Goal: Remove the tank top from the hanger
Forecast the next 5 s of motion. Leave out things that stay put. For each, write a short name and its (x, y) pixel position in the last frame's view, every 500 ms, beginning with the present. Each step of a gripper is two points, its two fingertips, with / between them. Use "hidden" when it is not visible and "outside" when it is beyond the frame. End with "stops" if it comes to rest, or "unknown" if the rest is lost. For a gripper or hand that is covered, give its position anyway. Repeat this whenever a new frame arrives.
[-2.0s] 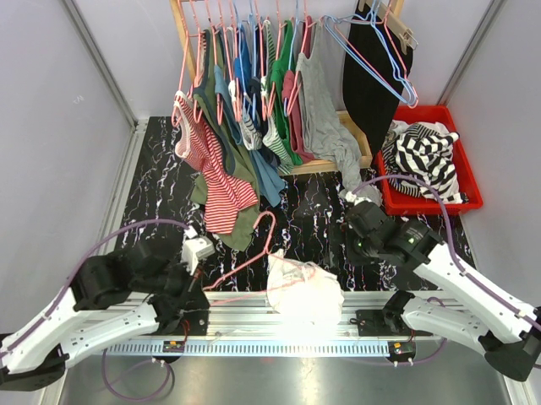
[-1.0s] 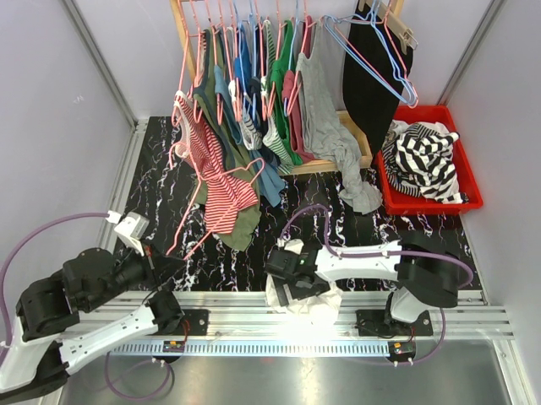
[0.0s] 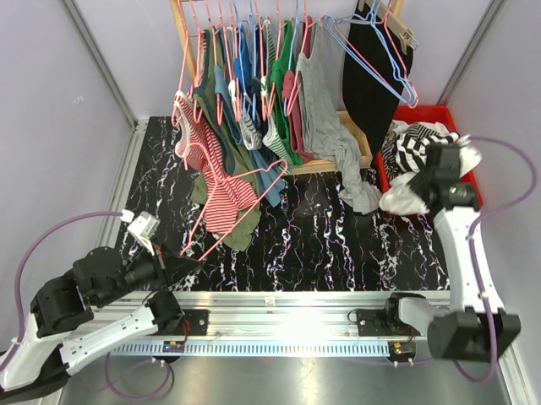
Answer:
white tank top: (406, 194) (413, 182) (419, 175) (428, 194) stops
pink plastic hanger: (225, 194) (238, 206) (247, 216) (256, 246) (258, 278) (254, 276) (254, 277) (257, 278) (265, 257) (307, 177) (355, 95)
robot's left gripper: (199, 262)/(200, 262) (211, 267)/(212, 267) (208, 279)/(208, 279) (205, 304)/(206, 304) (194, 329)/(194, 330) (184, 326)/(184, 327) (182, 327)/(182, 327) (184, 328)/(184, 328) (180, 303)/(180, 318) (183, 279)/(192, 293) (208, 276)/(222, 293)
robot's right gripper: (418, 186)/(418, 186) (416, 165)/(417, 166) (414, 163)/(432, 187) (353, 207)/(366, 216) (323, 273)/(322, 254) (316, 301)/(316, 285) (316, 302)/(316, 297) (318, 304)/(317, 302) (316, 293)/(316, 292) (380, 229)/(381, 229) (363, 163)/(364, 163)

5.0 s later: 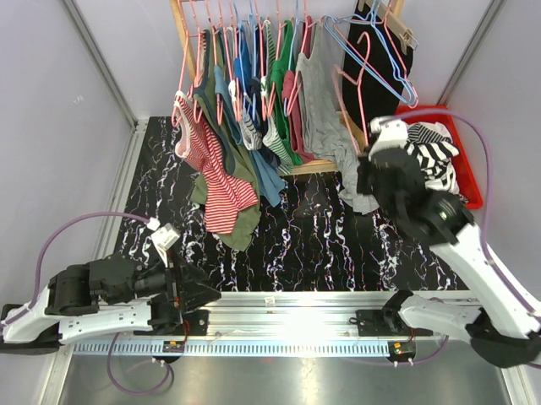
pink plastic hanger: (355, 97) (357, 53) (348, 41) (351, 45) (359, 42) (362, 46) (367, 48) (369, 50) stops
robot's right gripper: (362, 168)/(362, 168) (356, 113)/(357, 113) (349, 94)/(349, 94) (355, 100)/(356, 100) (360, 100)/(368, 100) (348, 135)/(380, 138) (294, 143)/(324, 141) (286, 92)/(319, 98) (287, 89)/(319, 96) (291, 78)/(322, 85) (294, 73)/(326, 82)

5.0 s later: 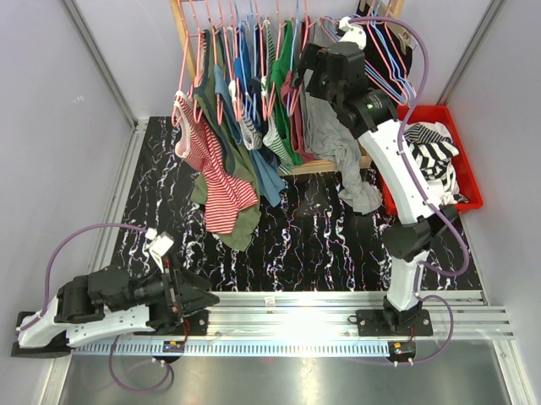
gray tank top: (333, 131) (336, 131) (339, 131) (339, 131) (342, 130) (347, 126) (354, 126) (346, 154) (307, 229) (300, 239) (297, 244)
pink plastic hanger: (303, 56) (318, 54) (329, 52) (331, 51) (340, 49) (357, 42) (376, 58) (370, 121) (310, 207) (299, 219) (294, 222)
robot's left gripper: (211, 284)/(219, 298) (211, 284)/(220, 298) (211, 284)/(220, 298) (211, 284)/(220, 298) (211, 284)/(220, 298) (208, 281)/(217, 295) (206, 278)/(214, 292) (219, 261)/(234, 280) (243, 253)/(261, 277) (248, 238)/(268, 256) (233, 227)/(233, 227)
robot's right gripper: (294, 74)/(326, 83) (311, 84)/(341, 91) (327, 92)/(338, 92) (332, 98)/(337, 98) (341, 96)/(342, 96) (359, 93)/(359, 93) (363, 114)/(364, 114) (392, 210)/(392, 210) (350, 270)/(350, 270) (343, 270)/(343, 269) (339, 271)/(339, 270)

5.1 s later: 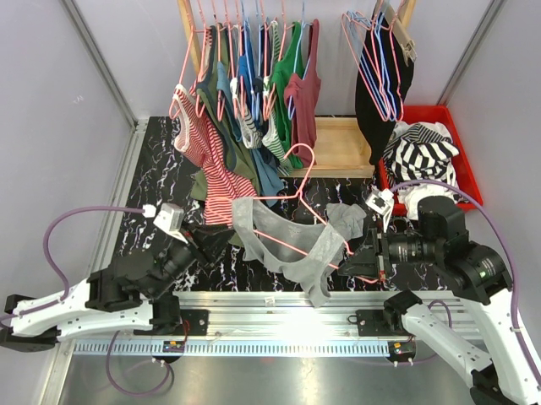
gray tank top: (297, 245) (299, 240) (301, 233) (298, 237) (277, 244) (253, 251) (294, 246) (293, 258) (291, 264) (291, 270) (291, 271)
pink plastic hanger: (292, 223) (295, 215) (304, 205) (297, 213) (291, 226) (284, 241) (322, 190) (284, 242) (271, 269) (269, 277) (269, 274)
robot's left gripper: (228, 225)/(234, 229) (234, 226)/(252, 236) (237, 228)/(256, 238) (254, 221)/(263, 226) (215, 217)/(216, 217) (173, 216)/(173, 216) (208, 236)/(228, 253) (175, 237)/(193, 251) (194, 254)/(203, 283) (203, 281)/(207, 311) (214, 302)/(212, 328)
robot's right gripper: (338, 269)/(339, 269) (337, 266)/(338, 266) (342, 255)/(342, 254) (339, 263)/(339, 263) (340, 271)/(341, 271) (342, 290)/(342, 289) (354, 248)/(354, 248) (338, 280)/(338, 279) (334, 300)/(334, 300) (340, 307)/(340, 306) (338, 302)/(338, 302)

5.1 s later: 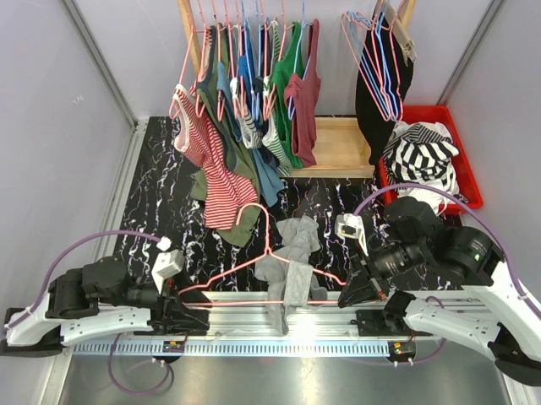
gray tank top: (291, 271) (290, 272) (291, 274) (292, 277) (292, 270) (299, 264) (303, 262) (301, 264) (317, 254) (359, 216) (426, 150)
pink plastic hanger: (269, 273) (265, 276) (271, 281) (277, 258) (257, 236) (256, 241) (246, 235) (218, 201) (216, 197) (223, 198) (238, 201)
robot's left gripper: (212, 306)/(210, 326) (203, 313)/(200, 324) (204, 319)/(203, 319) (227, 298)/(227, 298) (224, 283)/(225, 283) (212, 282)/(212, 282) (209, 300)/(210, 300) (185, 267)/(186, 267) (191, 265)/(191, 265) (195, 265)/(195, 265) (205, 266)/(206, 266)
robot's right gripper: (338, 302)/(338, 302) (336, 304)/(336, 303) (334, 303)/(335, 293) (321, 248)/(351, 237) (300, 269)/(322, 263) (313, 271)/(314, 271) (340, 249)/(341, 249) (295, 269)/(323, 266) (298, 264)/(301, 263) (382, 208)/(384, 210) (444, 145)/(446, 147)

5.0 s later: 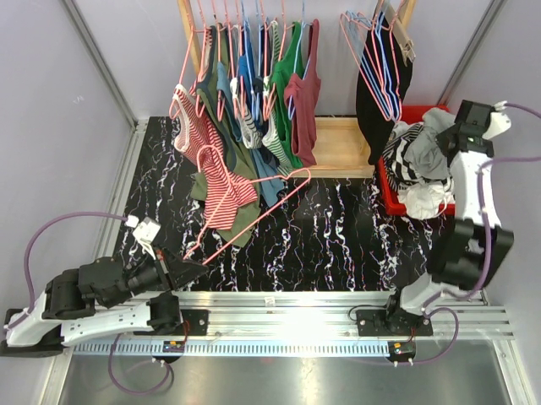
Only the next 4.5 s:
gray tank top: (431, 145) (430, 152) (428, 158) stops
pink plastic hanger: (239, 201) (240, 205) (241, 210) (246, 233) (253, 260) (254, 267) (251, 271) (250, 268) (302, 216) (380, 142)
robot's left gripper: (207, 266)/(207, 267) (210, 271)/(210, 272) (204, 273)/(205, 273) (197, 294)/(197, 295) (194, 311)/(194, 311) (190, 317)/(190, 317) (181, 318)/(181, 319) (180, 318)/(180, 319) (178, 286)/(179, 302) (195, 281)/(197, 299)
robot's right gripper: (443, 143)/(444, 145) (417, 162)/(422, 170) (428, 147)/(448, 173) (354, 200)/(365, 205) (314, 258)/(320, 241) (313, 270)/(323, 248) (319, 300)/(316, 285) (316, 294)/(315, 294) (332, 269)/(332, 269) (387, 206)/(387, 206)

